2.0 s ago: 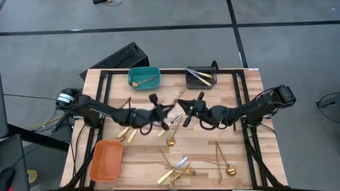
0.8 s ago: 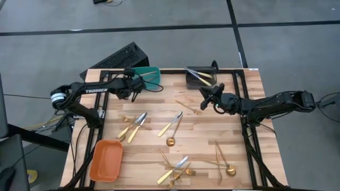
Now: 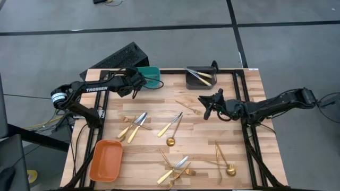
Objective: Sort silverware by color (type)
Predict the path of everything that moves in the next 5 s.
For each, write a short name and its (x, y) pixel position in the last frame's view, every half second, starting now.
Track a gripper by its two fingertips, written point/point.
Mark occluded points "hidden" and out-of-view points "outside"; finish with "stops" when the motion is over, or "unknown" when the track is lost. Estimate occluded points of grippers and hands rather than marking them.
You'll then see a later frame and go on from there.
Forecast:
robot's left gripper: (128, 74)/(126, 77) (142, 77)/(146, 82) (167, 88)/(170, 94) (171, 84)/(174, 90) (180, 92)/(181, 98) (177, 87)/(180, 94) (175, 97)/(177, 103) (162, 105)/(166, 110) (166, 115)/(169, 120) (161, 105)/(165, 110) (162, 102)/(165, 107)
robot's right gripper: (198, 98)/(199, 96) (205, 114)/(206, 113) (206, 129)/(207, 128) (202, 132)/(203, 131) (212, 136)/(214, 135) (209, 129)/(213, 125) (180, 120)/(181, 115) (172, 107)/(173, 102) (178, 105)/(179, 101) (186, 108)/(188, 104) (191, 110)/(191, 110)

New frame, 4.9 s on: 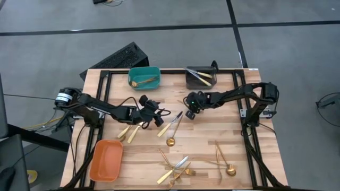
gold fork: (190, 107) (186, 110) (182, 113) (174, 115) (169, 117) hidden (133, 131) (132, 131) hidden (141, 118) hidden
gold fork: (135, 123) (135, 123) (135, 123) (135, 123) (135, 123) hidden hidden hidden hidden (134, 131) (134, 131)
gold fork: (128, 129) (128, 129) (128, 129) (129, 129) (130, 129) (130, 129) hidden hidden hidden (130, 150) (130, 150)
cream-handled knife: (131, 126) (131, 126) (131, 126) (131, 126) (131, 126) (131, 126) (131, 127) (131, 127) (131, 128) (131, 133) (131, 135)
robot's left gripper: (160, 103)/(164, 108) (167, 104)/(171, 109) (172, 102)/(176, 108) (176, 107)/(176, 108) (165, 114)/(165, 114) (145, 122)/(145, 125) (147, 125)/(147, 127) (144, 124)/(143, 128) (145, 125)/(145, 126) (146, 112)/(146, 112) (129, 136)/(129, 136)
robot's right gripper: (191, 110)/(192, 109) (183, 109)/(183, 109) (176, 111)/(176, 111) (174, 116)/(174, 116) (179, 113)/(180, 111) (179, 118)/(180, 115) (180, 120)/(181, 117) (180, 120)/(181, 117) (180, 121)/(181, 117) stops

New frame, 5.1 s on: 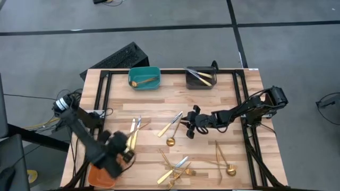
gold fork: hidden hidden hidden hidden (112, 150) (112, 150) (112, 150) (112, 150) (112, 150) (109, 151) (106, 157)
gold fork: (134, 131) (134, 131) (134, 131) (134, 131) (134, 131) (134, 131) (134, 131) (134, 129) (135, 126) (127, 127) (112, 143)
orange plastic bin: (106, 166) (106, 166) (108, 158) stops
robot's left gripper: (126, 141)/(126, 141) (118, 149)/(119, 150) (116, 139)/(119, 142) (120, 140)/(123, 144) (133, 130)/(135, 134) (143, 119)/(144, 123) (147, 123)/(148, 127) (145, 122)/(146, 126) (145, 125)/(145, 125) (142, 114)/(142, 115) (121, 121)/(121, 121)
robot's right gripper: (180, 123)/(181, 120) (179, 121)/(180, 118) (179, 122)/(180, 119) (179, 121)/(180, 118) (187, 117)/(188, 114) (198, 112)/(199, 108) (196, 115)/(197, 112) (196, 116)/(197, 112) stops

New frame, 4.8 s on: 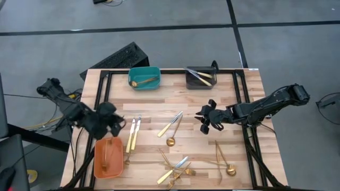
gold fork: (111, 133) (113, 159) stops
cream-handled knife: (170, 124) (170, 124) (170, 124) (170, 124) (170, 124) (170, 124) (170, 126) (172, 120) (176, 107) (183, 116) (185, 118)
robot's left gripper: (123, 118)/(123, 118) (122, 131)/(122, 131) (117, 139)/(118, 140) (127, 134)/(130, 137) (157, 126)/(158, 129) (165, 122)/(166, 126) (167, 128)/(168, 131) (164, 125)/(165, 126) (170, 110)/(171, 112) (181, 118)/(181, 120) (179, 126)/(178, 128)
robot's right gripper: (195, 118)/(196, 114) (194, 118)/(195, 114) (194, 117)/(195, 114) (193, 116)/(194, 113) (194, 120)/(195, 116) (195, 118)/(196, 115) (194, 116)/(196, 113) (194, 114)/(196, 111) (194, 111)/(196, 108) (181, 120)/(184, 114) (184, 131)/(184, 124)

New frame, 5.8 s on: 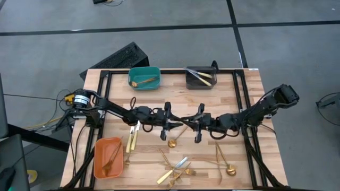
cream-handled knife: (187, 120) (193, 98) (199, 76) stops
cream-handled knife: (136, 133) (136, 133) (136, 133) (136, 133) (136, 133) (136, 132) (137, 132) (139, 131) (141, 130) (147, 127) (152, 124)
cream-handled knife: (131, 135) (131, 135) (131, 135) (131, 135) (131, 135) (130, 135) (126, 132) (121, 129) (118, 126) (116, 125) (114, 123)
robot's left gripper: (184, 119)/(183, 122) (179, 113)/(181, 121) (178, 114)/(181, 122) (178, 113)/(180, 121) (150, 120)/(155, 127) (134, 128)/(139, 133) (135, 129)/(139, 133) (141, 128)/(141, 128) (142, 127)/(142, 128) (139, 128)/(142, 132) (147, 126)/(148, 127)
robot's right gripper: (181, 120)/(182, 118) (193, 83)/(194, 82) (202, 71)/(203, 70) (201, 73)/(205, 69) (192, 87)/(196, 82) (189, 114)/(191, 109) (189, 114)/(192, 109) (189, 114)/(191, 109) (189, 116)/(191, 111) stops

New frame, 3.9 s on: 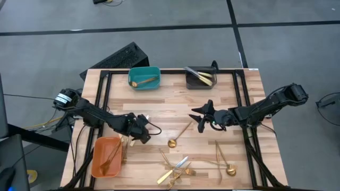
cream-handled knife: (140, 131) (145, 128) (151, 125) (166, 122) (179, 124) (183, 124) (196, 105) (200, 79) stops
robot's left gripper: (145, 127)/(145, 127) (140, 128)/(142, 131) (143, 129)/(143, 129) (173, 116)/(173, 116) (183, 125)/(183, 126) (185, 124)/(185, 125) (179, 112)/(180, 116) (165, 112)/(167, 115) (158, 109)/(161, 112) (131, 112)/(134, 115) (119, 121)/(122, 123)
robot's right gripper: (189, 115)/(191, 110) (189, 117)/(191, 111) (189, 117)/(191, 112) (183, 122)/(185, 117) (181, 131)/(181, 124) (180, 126)/(180, 122) (188, 104)/(189, 102) (204, 73)/(205, 72) (202, 77)/(208, 71) (189, 94)/(194, 88) (187, 116)/(190, 108)

